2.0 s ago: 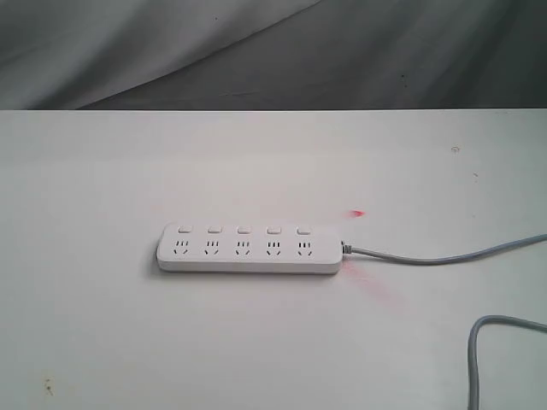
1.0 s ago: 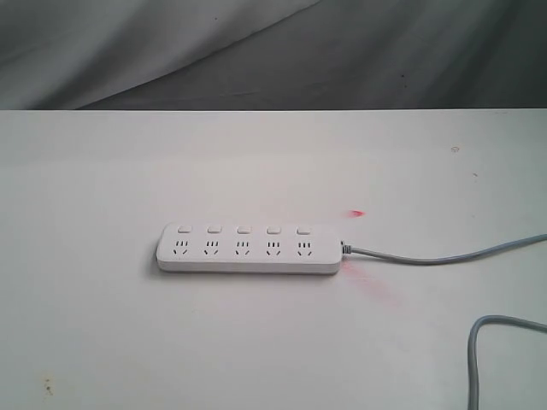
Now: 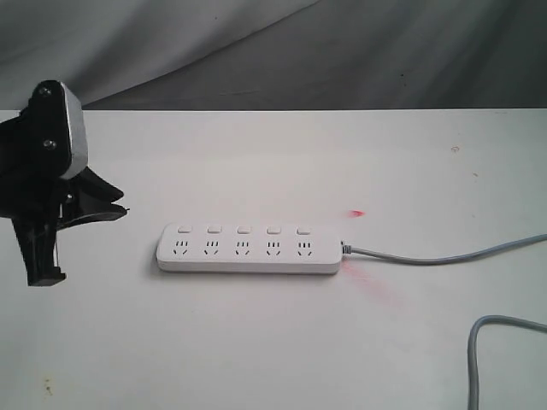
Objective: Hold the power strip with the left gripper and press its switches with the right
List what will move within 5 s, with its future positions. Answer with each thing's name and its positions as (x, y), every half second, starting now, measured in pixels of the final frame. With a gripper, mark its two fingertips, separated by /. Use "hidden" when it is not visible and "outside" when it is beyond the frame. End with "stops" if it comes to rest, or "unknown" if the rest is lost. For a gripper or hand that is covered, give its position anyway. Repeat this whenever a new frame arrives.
robot's left gripper: (119, 193)/(122, 210) (153, 198)/(146, 250) (163, 205)/(156, 262) (173, 213)/(169, 266) (183, 226)/(175, 279) (182, 228)/(172, 281) (179, 228)/(171, 281) (176, 230)/(167, 278) stops

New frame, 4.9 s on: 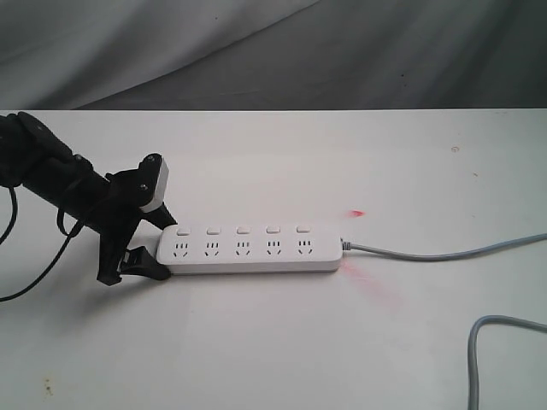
robot's right gripper: outside outside outside (371, 154)/(371, 154) (267, 150)/(267, 150) (221, 207)/(221, 207) (189, 185)/(189, 184) (178, 213)/(188, 189) (175, 225)/(183, 199) (172, 213)/(183, 188) (176, 223)/(186, 198)

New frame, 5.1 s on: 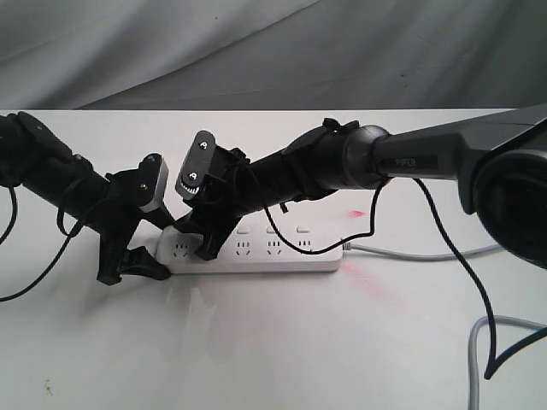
robot's right gripper: (175, 227)/(185, 202) (174, 232)/(183, 207) (174, 225)/(184, 200) (178, 227)/(187, 202) (180, 229)/(188, 204) (179, 232)/(188, 207) (191, 209)/(200, 184) (209, 227)/(216, 203) (210, 233)/(218, 209) (210, 234)/(218, 210) (224, 205)/(231, 180)

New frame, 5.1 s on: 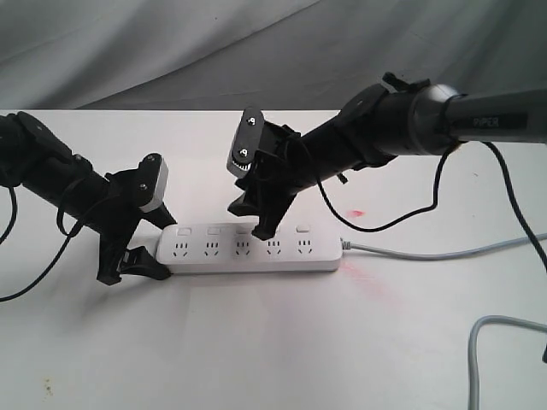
robot's right gripper: (230, 213)/(237, 188) (240, 226)/(247, 201) (239, 231)/(247, 207) (235, 236)/(243, 213) (243, 214)/(250, 188) (264, 216)/(272, 191) (266, 227)/(273, 202) (267, 235)/(274, 211) (273, 236)/(281, 212) (293, 208)/(301, 183) (303, 215)/(310, 191)

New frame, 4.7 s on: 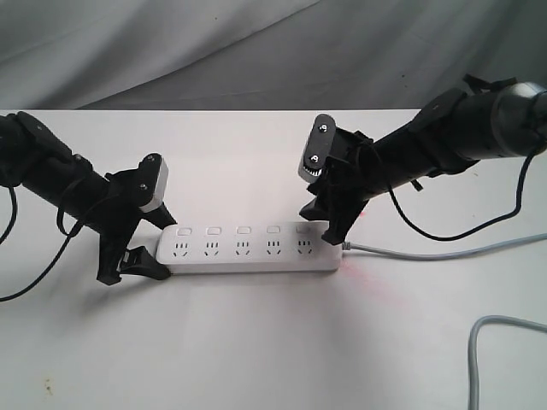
robot's right gripper: (302, 215)/(310, 191) (302, 215)/(310, 191) (301, 226)/(309, 202) (298, 229)/(306, 206) (294, 235)/(301, 212) (295, 204)/(300, 186) (314, 193)/(314, 193) (438, 95)/(438, 95) outside outside outside

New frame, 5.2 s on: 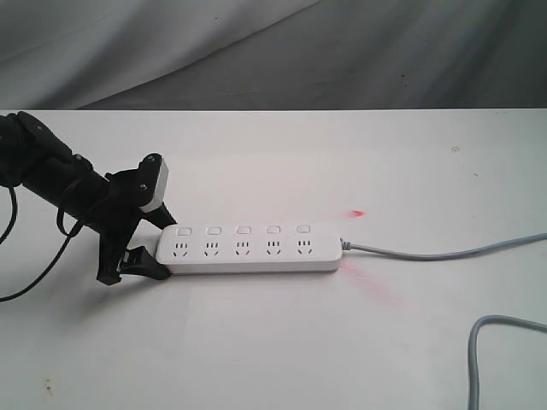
robot's left gripper: (175, 232)/(167, 276) (175, 232)/(167, 276) (175, 232)/(167, 276) (175, 231)/(168, 275) (177, 221)/(173, 273) (136, 145)/(149, 203) outside/(0, 57) outside outside outside outside

